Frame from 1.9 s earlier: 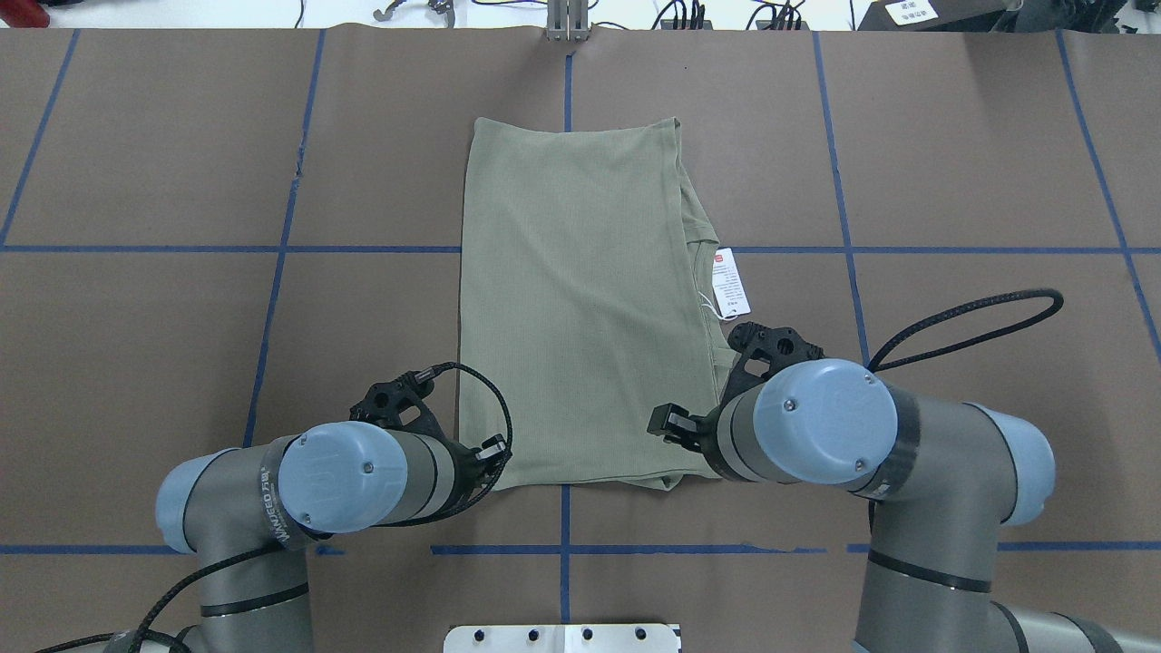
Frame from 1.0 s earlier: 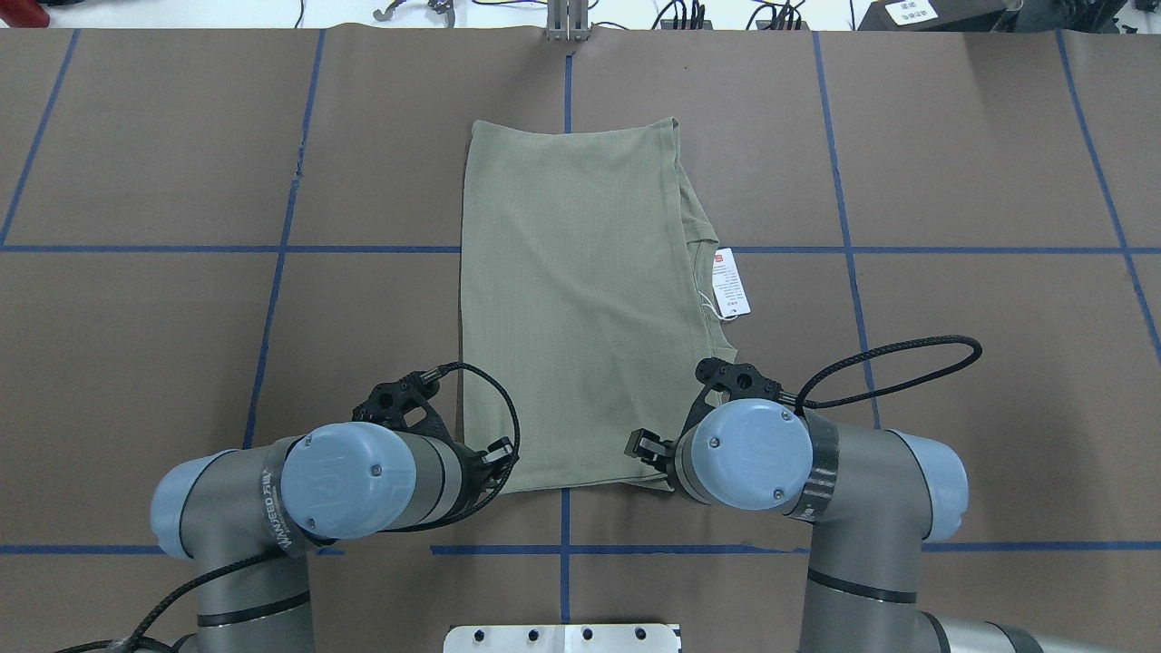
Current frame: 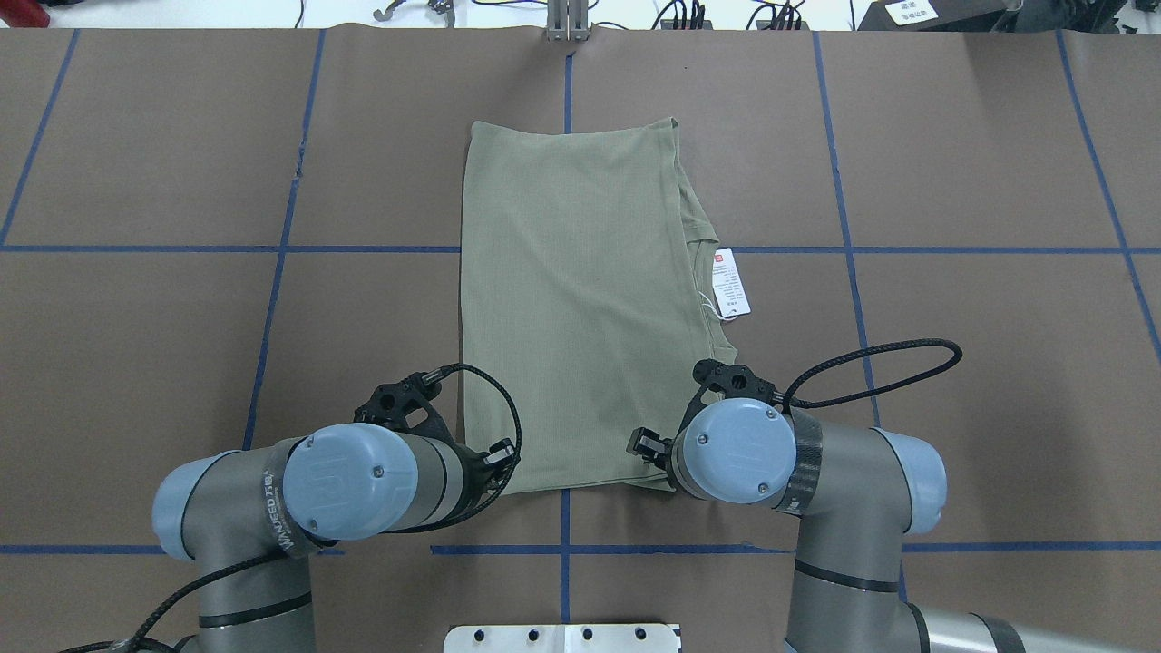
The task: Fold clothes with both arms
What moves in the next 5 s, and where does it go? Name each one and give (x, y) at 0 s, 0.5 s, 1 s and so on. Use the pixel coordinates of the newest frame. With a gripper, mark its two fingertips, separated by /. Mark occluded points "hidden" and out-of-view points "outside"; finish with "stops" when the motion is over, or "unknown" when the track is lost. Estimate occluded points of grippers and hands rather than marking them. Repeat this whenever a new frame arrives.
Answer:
olive green shirt: (586, 310) (586, 310) (586, 310) (591, 314) (591, 315) (587, 328) (581, 382) (580, 414) (583, 373) (586, 347) (583, 336)
robot's left gripper: (489, 480)/(492, 478) (490, 480)/(493, 478) (490, 479)/(492, 477) (489, 478)/(492, 476) (489, 478)/(491, 477) (479, 494)/(482, 493) (470, 571)/(473, 570) (461, 577)/(464, 575) (468, 447)/(471, 445) (468, 350)/(470, 348) (477, 289)/(480, 288)
robot's right gripper: (652, 455)/(717, 483) (656, 463)/(720, 490) (656, 464)/(714, 488) (674, 466)/(686, 471) (672, 465)/(675, 467) (662, 478)/(665, 480) (646, 564)/(650, 566) (647, 569)/(651, 571) (650, 451)/(654, 453) (653, 346)/(656, 348) (636, 290)/(639, 292)

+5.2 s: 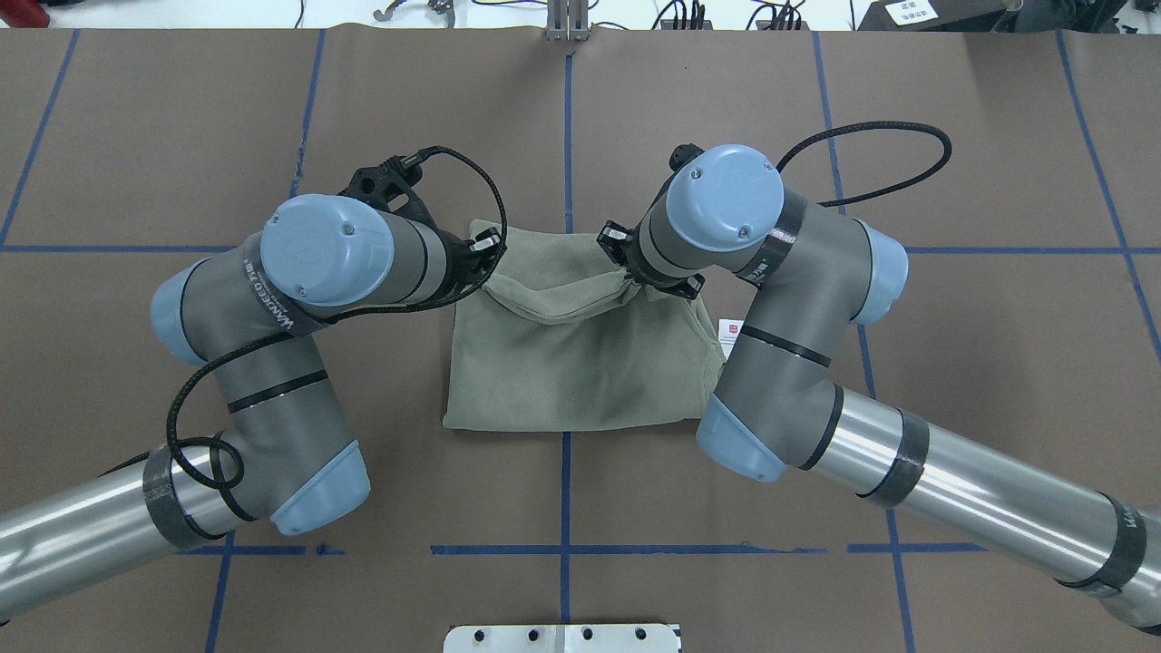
robot's left gripper: (479, 273)/(481, 272) (457, 192)/(482, 175) (391, 153)/(449, 122) (222, 123)/(290, 113) outside/(6, 125) outside outside outside outside stops
robot's right gripper: (633, 274)/(635, 276) (634, 224)/(660, 239) (656, 161)/(715, 190) (852, 95)/(918, 107) (1108, 103)/outside outside outside outside stops

